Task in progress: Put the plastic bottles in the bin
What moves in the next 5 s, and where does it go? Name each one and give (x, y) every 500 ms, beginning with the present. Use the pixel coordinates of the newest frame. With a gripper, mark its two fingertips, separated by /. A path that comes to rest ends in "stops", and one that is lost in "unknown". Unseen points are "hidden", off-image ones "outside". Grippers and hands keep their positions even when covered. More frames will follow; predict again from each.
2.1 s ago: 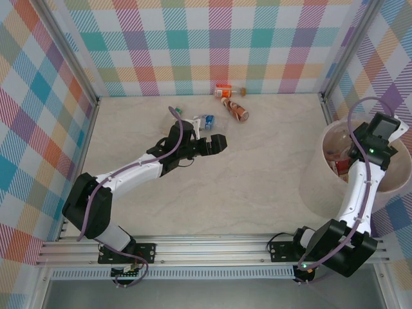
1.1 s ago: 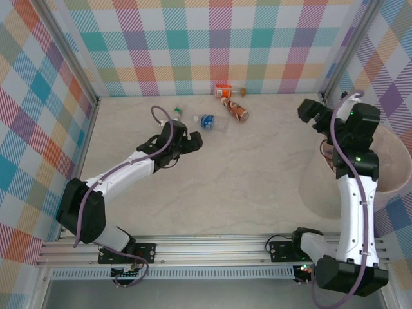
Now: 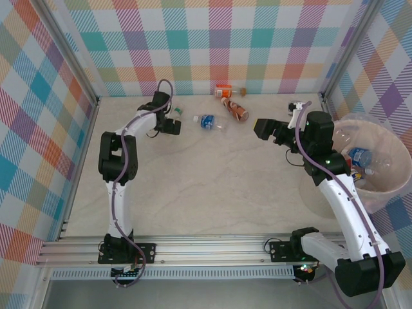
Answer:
clear bottle with green neck band: (171, 120) (171, 120) (167, 123) (197, 130) (218, 135) (225, 138) (232, 138) (241, 135) (311, 113) (339, 136) (343, 165)
robot's left gripper: (155, 127)/(174, 130) (161, 130)/(173, 133) (161, 136)/(173, 136) (188, 146)/(200, 147) (209, 151)/(220, 155) (215, 152)/(227, 156) (218, 154)/(229, 159) (217, 150)/(235, 159) (214, 147)/(234, 156) (216, 150)/(236, 158) (221, 146)/(241, 153)
robot's right gripper: (256, 122)/(274, 124) (256, 121)/(275, 123) (250, 123)/(267, 125) (243, 120)/(257, 126) (236, 121)/(249, 131) (226, 119)/(235, 125) (230, 119)/(235, 123) (238, 115)/(244, 118) (327, 74)/(339, 77) (345, 111)/(359, 113) (326, 135)/(350, 137)

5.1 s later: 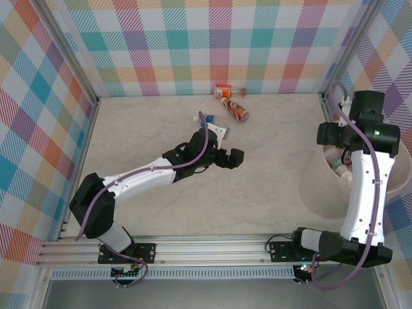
blue-label water bottle: (212, 122) (212, 122) (212, 122) (212, 122) (212, 122) (212, 122) (209, 123) (212, 123) (232, 114) (296, 101) (365, 120)
robot's left gripper: (221, 147)/(241, 154) (219, 147)/(239, 153) (202, 148)/(224, 149) (183, 149)/(205, 143) (168, 156)/(190, 147) (153, 165)/(173, 153) (147, 167)/(166, 153) (148, 167)/(167, 154) (156, 165)/(175, 152) (167, 164)/(185, 152) (175, 157)/(193, 145)
robot's right gripper: (326, 135)/(351, 138) (322, 130)/(354, 135) (306, 117)/(333, 124) (265, 111)/(286, 111) (232, 116)/(252, 116) (209, 125)/(225, 116) (204, 134)/(215, 121) (210, 131)/(217, 125) (228, 120)/(237, 114) (279, 102)/(294, 99) (359, 119)/(376, 123)

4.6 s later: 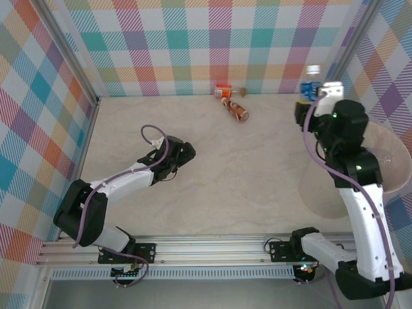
blue-label water bottle: (311, 98) (379, 126) (393, 148) (395, 161) (396, 165) (394, 165) (392, 166) stops
robot's left gripper: (170, 162)/(188, 150) (176, 156)/(194, 144) (181, 151)/(199, 140) (184, 153)/(203, 143) (184, 153)/(204, 144) (185, 154)/(205, 145) (183, 154)/(203, 145) (174, 159)/(193, 148) (170, 161)/(188, 148) stops
robot's right gripper: (301, 101)/(317, 100) (368, 125)/(385, 130) (392, 149)/(409, 157) (382, 149)/(406, 161) (380, 163)/(392, 170) (372, 147)/(386, 157) (336, 121)/(350, 130) (276, 109)/(290, 114) (242, 104)/(259, 108) (234, 108)/(251, 105) (228, 117)/(243, 110)

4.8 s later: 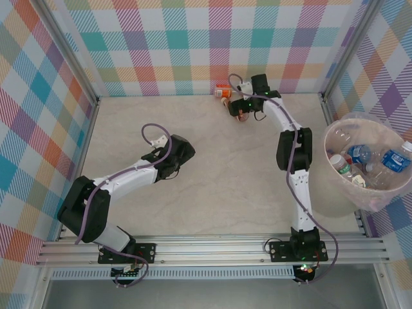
brown coffee bottle: (236, 110) (237, 109) (239, 108) (275, 111) (320, 114) (364, 117) hidden hidden (360, 153) hidden hidden
robot's left gripper: (168, 162)/(186, 149) (167, 162)/(185, 148) (168, 162)/(185, 149) (172, 162)/(189, 149) (177, 161)/(194, 148) (184, 153)/(202, 142) (191, 153)/(209, 142) (195, 154)/(214, 143) (195, 155)/(214, 145) (195, 155)/(214, 145) (189, 156)/(209, 146)
robot's right gripper: (231, 110)/(248, 104) (227, 121)/(238, 115) (235, 123)/(244, 119) (252, 103)/(265, 99) (312, 106)/(328, 108) (348, 127)/(367, 131) (359, 137)/(388, 142) (364, 137)/(384, 143) (358, 145)/(368, 150) (353, 127)/(367, 134) (318, 105)/(332, 111)

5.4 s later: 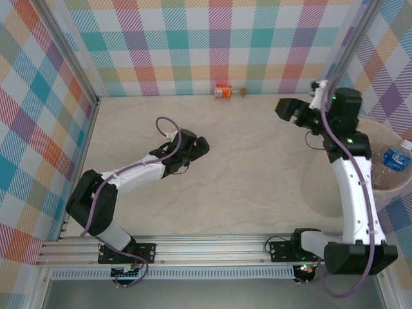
orange-label bottle: (229, 91) (229, 91) (229, 91) (229, 91) (228, 91) (217, 92) (196, 97) (190, 100) stops
robot's left gripper: (184, 155)/(202, 145) (179, 148)/(197, 137) (186, 126)/(202, 115) (194, 101)/(208, 92) (201, 95)/(214, 87) (193, 96)/(205, 88) (182, 103)/(193, 91) (170, 113)/(182, 99) (177, 107)/(188, 92) (176, 109)/(190, 98) (184, 112)/(198, 110)
robot's right gripper: (276, 103)/(291, 107) (235, 98)/(253, 101) (227, 91)/(245, 96) (235, 83)/(249, 93) (241, 80)/(250, 92) (225, 82)/(233, 92) (201, 93)/(210, 99) (182, 99)/(194, 102) (200, 93)/(211, 97) (186, 104)/(194, 107) (230, 79)/(245, 83)

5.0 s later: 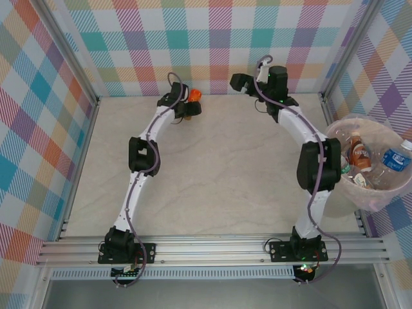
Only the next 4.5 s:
orange-label bottle: (192, 102) (194, 109) (199, 126) (204, 131) (216, 139) (239, 139) (290, 115) hidden hidden (362, 140)
robot's left gripper: (185, 113)/(198, 110) (187, 115)/(194, 116) (191, 139)/(199, 140) (194, 152)/(202, 152) (210, 158)/(216, 160) (223, 164)/(227, 166) (219, 156)/(232, 162) (214, 149)/(230, 154) (221, 146)/(237, 149) (221, 148)/(238, 148)
robot's right gripper: (231, 79)/(246, 83) (233, 98)/(250, 101) (242, 112)/(259, 117) (247, 129)/(262, 137) (236, 132)/(245, 138) (229, 133)/(235, 137) (257, 114)/(266, 116) (359, 96)/(380, 101) (382, 111)/(406, 114) (360, 122)/(392, 125)

